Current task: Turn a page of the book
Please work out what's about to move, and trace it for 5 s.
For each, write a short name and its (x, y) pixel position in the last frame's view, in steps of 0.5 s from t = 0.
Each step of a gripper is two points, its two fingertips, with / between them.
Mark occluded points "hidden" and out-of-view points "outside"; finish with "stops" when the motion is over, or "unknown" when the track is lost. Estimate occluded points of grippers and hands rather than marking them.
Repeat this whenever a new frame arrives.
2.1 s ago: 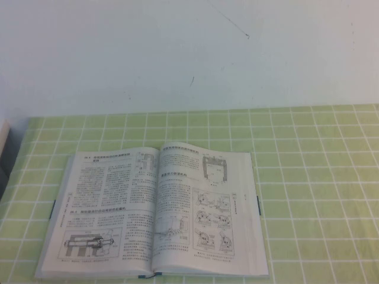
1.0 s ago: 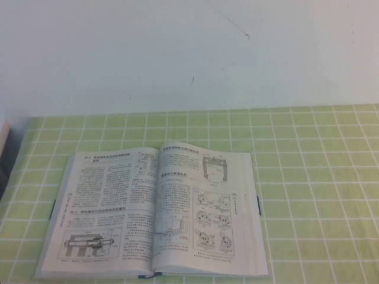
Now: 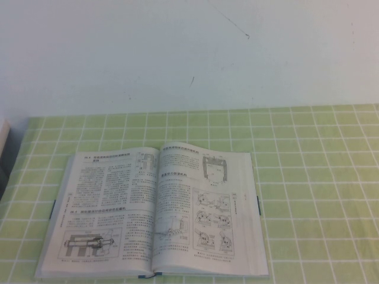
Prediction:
robot's left gripper: outside outside outside outside outside outside (5, 193)/(5, 193) (82, 193)/(82, 193) (107, 203)/(107, 203) (107, 210)/(107, 210) (108, 208)/(108, 208)
robot's right gripper: outside outside outside outside outside outside outside outside (274, 187)/(275, 187) (236, 194)/(251, 193) (233, 208)/(249, 210)

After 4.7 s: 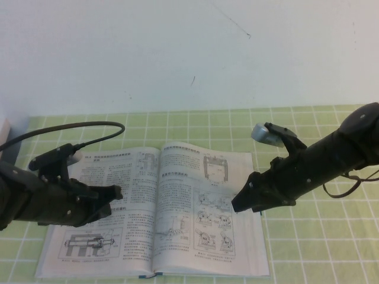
printed book page: (207, 209) (205, 209) (203, 209) (203, 209) (203, 209) (197, 206) (189, 200) (182, 193) (180, 186) (185, 187) (180, 185)
robot's left gripper: (107, 209)/(107, 209) (109, 207)/(109, 207) (110, 209)/(110, 209) (114, 207)/(114, 207) (116, 207)/(116, 207) (119, 204)/(119, 204) (121, 204)/(121, 204) (122, 204)/(122, 204) (125, 201)/(125, 201) (141, 196)/(141, 196) (178, 255)/(178, 255)
robot's right gripper: (236, 206)/(251, 206) (225, 218)/(241, 219) (224, 217)/(240, 218) (217, 215)/(233, 218) (193, 195)/(205, 202) (227, 212)/(244, 213) (221, 221)/(238, 222) (186, 188)/(198, 193) (178, 160)/(189, 166) (177, 163)/(190, 168) (164, 163)/(177, 169)

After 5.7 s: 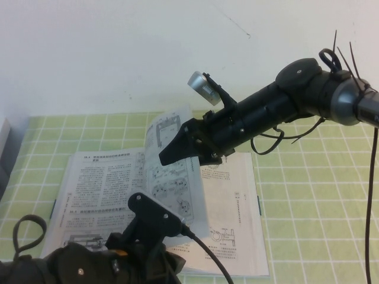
printed book page: (175, 183) (114, 186) (105, 211) stops
robot's left gripper: (181, 263)/(181, 263) (165, 238)/(165, 238) (142, 220)/(142, 220) (124, 236)/(124, 236) (177, 251)/(177, 251) (129, 240)/(129, 240) (67, 221)/(67, 221) (41, 251)/(41, 251) (41, 254)/(41, 254) (31, 249)/(31, 249) outside
robot's right gripper: (163, 159)/(177, 165) (185, 156)/(197, 156) (207, 208)/(207, 208) (207, 216)/(207, 216) (222, 183)/(222, 183) (297, 123)/(297, 123) (369, 162)/(369, 162) outside outside stops

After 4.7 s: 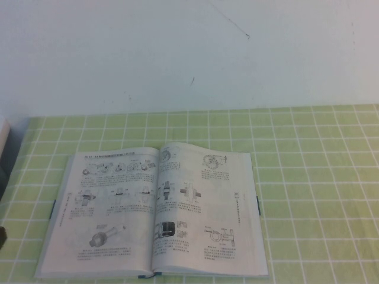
robot's left gripper: (3, 229)/(4, 229) outside stops

